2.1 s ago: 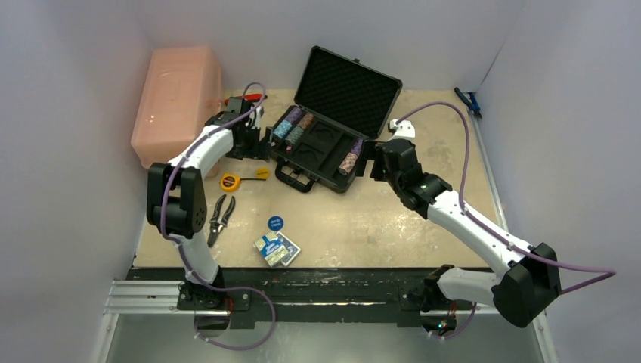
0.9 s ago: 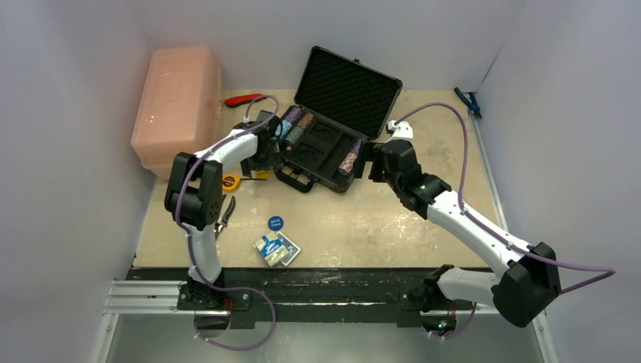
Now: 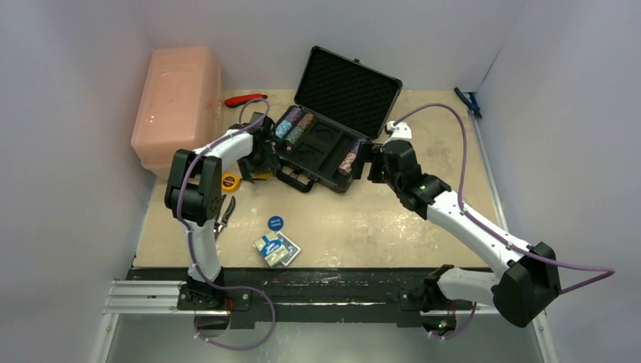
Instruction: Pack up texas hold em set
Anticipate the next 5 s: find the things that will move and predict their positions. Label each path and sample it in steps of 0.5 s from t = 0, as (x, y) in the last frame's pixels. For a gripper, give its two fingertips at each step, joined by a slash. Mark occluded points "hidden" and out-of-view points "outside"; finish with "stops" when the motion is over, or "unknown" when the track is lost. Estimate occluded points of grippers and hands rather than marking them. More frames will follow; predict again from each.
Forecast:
robot's left gripper: (255, 182)/(274, 175) (259, 174)/(274, 167) (260, 174)/(273, 168) (262, 176)/(273, 171) (265, 183)/(275, 180) (263, 194)/(273, 191) (263, 160)/(265, 160) (265, 171)/(266, 171) (254, 184)/(270, 184) (228, 174)/(259, 172) (215, 188)/(247, 188)
robot's right gripper: (352, 164)/(380, 166) (352, 166)/(379, 167) (351, 166)/(379, 168) (350, 167)/(377, 168) (350, 167)/(377, 168) (349, 168)/(376, 169) (348, 169)/(376, 169) (349, 169)/(376, 169) (344, 167)/(371, 166) (282, 151)/(304, 145) (253, 163)/(264, 161)

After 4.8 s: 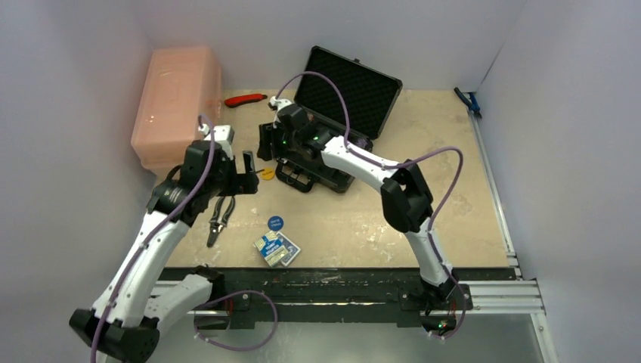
robot's left gripper: (226, 182)/(257, 180) (209, 202)/(241, 201) stops
robot's right gripper: (257, 155)/(272, 151) (254, 167)/(264, 165) (256, 161)/(266, 159) (259, 170)/(268, 168) (274, 190)/(282, 188) (261, 194)/(280, 186) (263, 194)/(281, 186) stops

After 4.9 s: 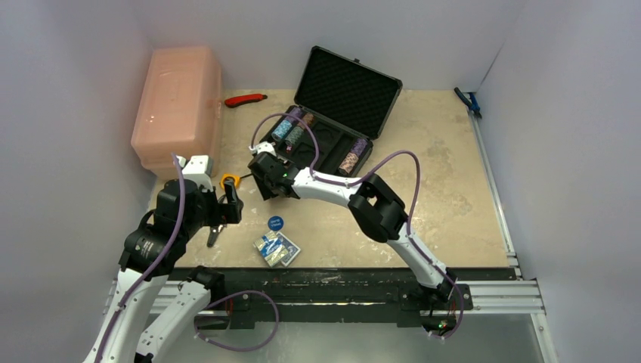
robot's right gripper: (266, 192)/(277, 187) (269, 194)/(280, 189) (266, 187)/(277, 182) (265, 184)/(277, 178) (272, 173)/(284, 168) (282, 159)/(295, 155) (287, 149)/(300, 145) (294, 148)/(306, 145) (299, 155)/(311, 152) stops

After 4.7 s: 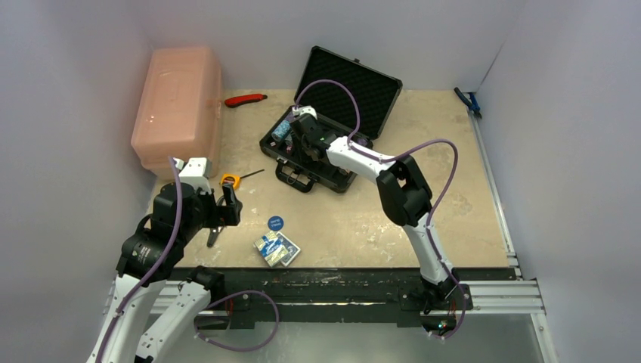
robot's left gripper: (209, 204)/(241, 204) (209, 204)/(241, 204) (209, 204)/(241, 204) (209, 204)/(241, 204) (209, 204)/(241, 204) (209, 204)/(241, 204) (189, 209)/(223, 202) (179, 213)/(214, 203) stops
robot's right gripper: (302, 156)/(313, 153) (302, 157)/(313, 154) (302, 157)/(314, 154) (300, 157)/(320, 153) (297, 153)/(318, 148) (282, 173)/(303, 165) (272, 231)/(294, 213) (264, 259)/(285, 237) (261, 252)/(284, 232) (261, 253)/(283, 234) (258, 255)/(280, 236)

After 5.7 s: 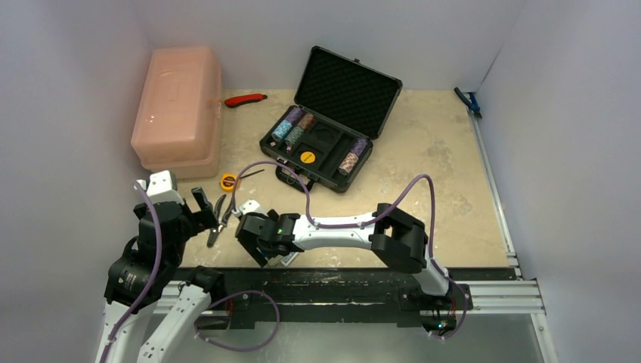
blue and cream card box: (271, 248) (271, 248) hidden hidden hidden hidden (288, 165) (290, 161) (296, 153) (300, 145) (301, 150)
robot's left gripper: (176, 215)/(210, 204) (176, 215)/(210, 204) (176, 215)/(210, 204) (177, 214)/(211, 204) (182, 212)/(216, 204) (193, 205)/(226, 199) (199, 206)/(231, 201) stops
robot's right gripper: (261, 256)/(280, 239) (262, 255)/(278, 240) (261, 250)/(277, 235) (264, 238)/(280, 223) (274, 217)/(289, 202) (274, 191)/(288, 175) (276, 174)/(290, 159) (280, 159)/(294, 145) (284, 161)/(294, 146) (298, 145)/(306, 130) (297, 157)/(304, 142)

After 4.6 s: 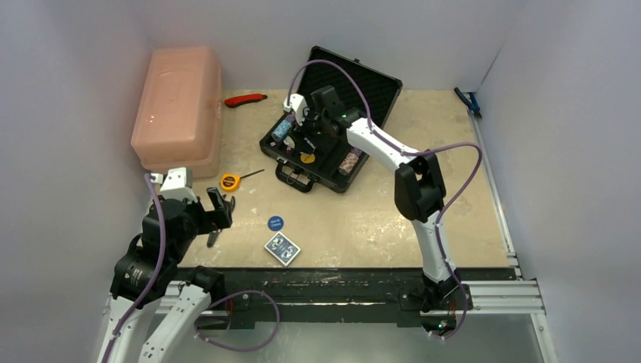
robot's right gripper: (296, 148)/(303, 133) (297, 156)/(304, 141) (300, 158)/(307, 144) (302, 160)/(309, 145) (303, 160)/(311, 146) (303, 160)/(312, 145) (302, 160)/(316, 140) (304, 150)/(320, 130) (338, 106)/(357, 99) (335, 121)/(335, 121) (328, 126)/(328, 126)

